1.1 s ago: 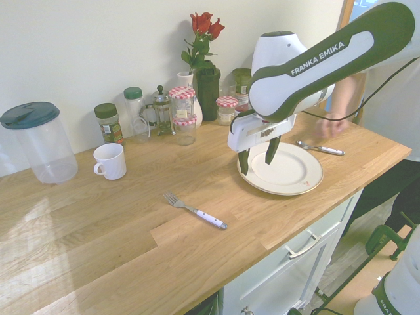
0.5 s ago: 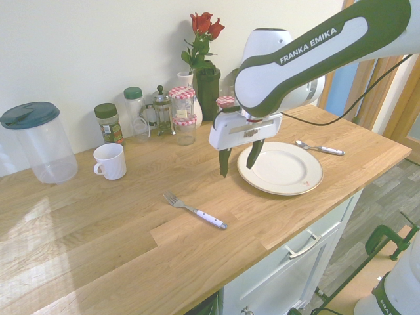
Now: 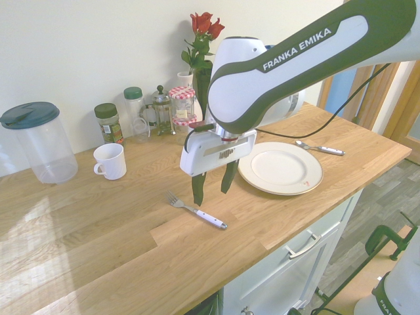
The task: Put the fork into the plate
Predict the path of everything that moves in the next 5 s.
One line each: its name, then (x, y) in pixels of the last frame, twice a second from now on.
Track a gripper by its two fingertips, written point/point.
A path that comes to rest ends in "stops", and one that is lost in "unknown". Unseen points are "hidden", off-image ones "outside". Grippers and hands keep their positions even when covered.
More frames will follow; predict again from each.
fork with white handle: (196, 211) (196, 211) (196, 211) (196, 211) (195, 211) (193, 212) (195, 197) (212, 157) (243, 148) (251, 154) (259, 160)
robot gripper: (198, 205)/(224, 193) (195, 230)/(218, 212) (201, 230)/(223, 211) (205, 231)/(222, 214) (209, 229)/(219, 219) (211, 226)/(216, 221) (212, 211)/(217, 206) (227, 170)/(232, 166) (256, 160)/(262, 157) (264, 166)/(270, 163) (271, 172)/(277, 169)

